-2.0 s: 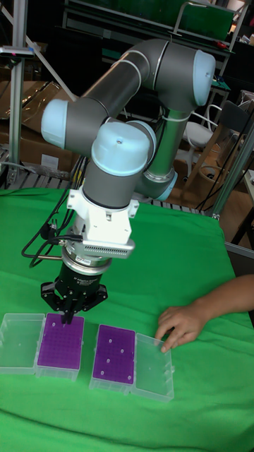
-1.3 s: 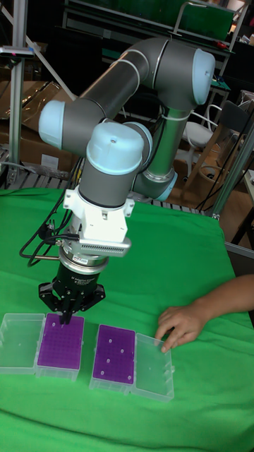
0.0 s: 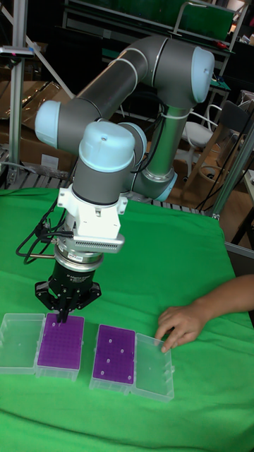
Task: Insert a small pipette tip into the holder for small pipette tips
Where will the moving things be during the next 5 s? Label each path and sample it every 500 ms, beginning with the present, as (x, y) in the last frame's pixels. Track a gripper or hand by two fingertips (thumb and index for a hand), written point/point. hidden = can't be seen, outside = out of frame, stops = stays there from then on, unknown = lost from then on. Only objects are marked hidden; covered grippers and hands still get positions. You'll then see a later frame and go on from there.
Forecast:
black two-finger gripper: (59, 322)/(64, 322) (59, 322)/(64, 323) (59, 323)/(65, 324) (60, 324)/(66, 324) (68, 324)/(75, 325) (75, 324)/(83, 325) (91, 335)/(100, 336) (100, 341)/(109, 341) (104, 343)/(112, 344) stops
human hand: (167, 338)/(157, 342) (167, 338)/(157, 342) (167, 338)/(157, 342) (167, 337)/(157, 341) (167, 336)/(157, 339) (167, 335)/(156, 336) (166, 335)/(156, 336) (166, 335)/(155, 337) (166, 336)/(154, 337) stops

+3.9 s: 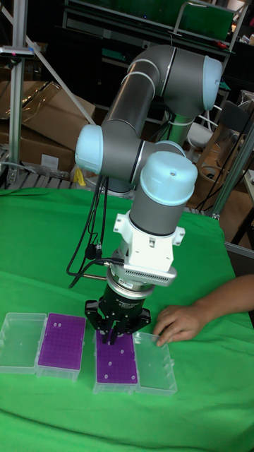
small clear pipette tip: (109, 343) (109, 344) (109, 344) (108, 344) (108, 344) (108, 344) (108, 345) (108, 345) (108, 343) (108, 340) (107, 333)
black two-finger gripper: (104, 343)/(112, 344) (104, 344)/(112, 345) (104, 344)/(112, 346) (104, 345)/(112, 346) (105, 346)/(112, 347) (106, 347)/(112, 348) (106, 348)/(112, 349) (106, 349)/(111, 350) (106, 346)/(111, 347) (105, 340)/(111, 342) (105, 332)/(110, 333)

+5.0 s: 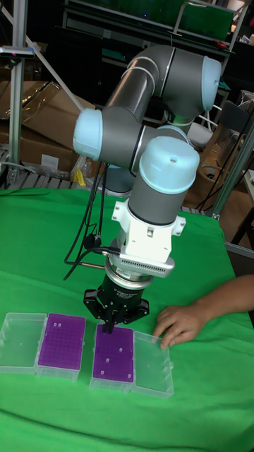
small clear pipette tip: (107, 333) (94, 327) (80, 321) (74, 320) (71, 321) (69, 322) (67, 323) (66, 324) (65, 324) (65, 326) (65, 327)
black two-finger gripper: (105, 332)/(110, 333) (92, 326)/(97, 327) (79, 320)/(84, 321) (72, 319)/(77, 320) (70, 321)/(75, 322) (68, 323)/(73, 323) (66, 324)/(71, 324) (65, 325)/(70, 325) (64, 326)/(69, 326) stops

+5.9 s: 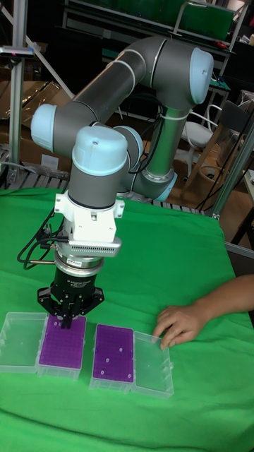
black two-finger gripper: (63, 328)/(68, 328) (64, 326)/(71, 326) (65, 323)/(73, 324) (70, 323)/(79, 323) (86, 332)/(97, 333) (103, 342)/(114, 344) (107, 346)/(118, 348) (112, 350)/(122, 352) (116, 354)/(125, 356) stops

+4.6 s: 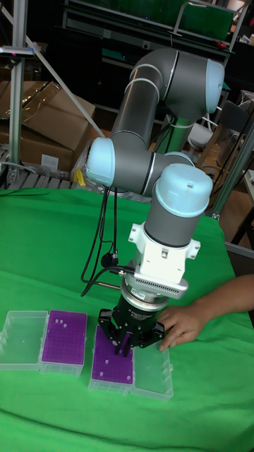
small clear pipette tip: (120, 352) (121, 352) (121, 351) (120, 349) (116, 340) (112, 330) (101, 326) (87, 325) (74, 323) (71, 323) (70, 324)
purple tip holder with clear lid: (131, 363) (131, 363) (131, 362) (130, 361) (130, 361) (129, 362) (128, 370) (127, 379) (126, 388) stops
black two-finger gripper: (116, 354)/(125, 356) (117, 354)/(124, 356) (118, 353)/(124, 355) (117, 350)/(123, 351) (114, 341)/(119, 342) (110, 330)/(115, 331) (99, 326)/(104, 328) (86, 325)/(91, 325) (73, 323)/(78, 323) (70, 323)/(75, 324) (69, 324)/(74, 324)
human hand: (166, 337)/(154, 340) (166, 337)/(154, 340) (166, 337)/(154, 340) (166, 337)/(154, 341) (168, 340)/(157, 344) (171, 343)/(161, 349) (156, 335)/(147, 337) (135, 324)/(128, 322) (115, 313)/(109, 306) (109, 316)/(99, 307) (106, 323)/(91, 312)

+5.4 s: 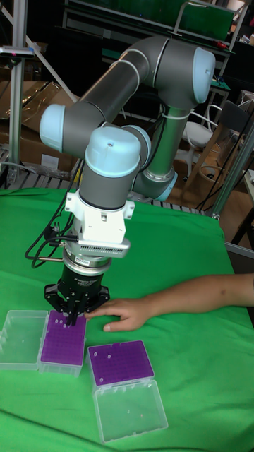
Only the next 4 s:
small clear pipette tip: (61, 322) (61, 322) (61, 330) (60, 343) (59, 357) (59, 359) stops
small clear pipette tip: (65, 326) (65, 326) (64, 334) (64, 348) (63, 361) (63, 364) stops
small clear pipette tip: (69, 325) (69, 326) (69, 335) (68, 348) (68, 362) (67, 365) stops
purple tip holder with clear lid: (43, 342) (43, 342) (42, 350) (42, 364) (41, 378) (40, 381) stops
black two-finger gripper: (68, 324)/(73, 325) (68, 324)/(75, 325) (75, 328)/(83, 328) (85, 334)/(94, 335) (96, 340)/(105, 341) (100, 347)/(109, 348) (103, 355)/(112, 357) (105, 359)/(113, 361) (106, 361)/(112, 362)
human hand: (104, 328)/(85, 316) (104, 328)/(86, 316) (100, 329)/(81, 319) (94, 330)/(73, 323) (87, 331)/(65, 327) (109, 334)/(88, 332) (148, 339)/(129, 339) (163, 341)/(146, 343) (163, 341)/(146, 343)

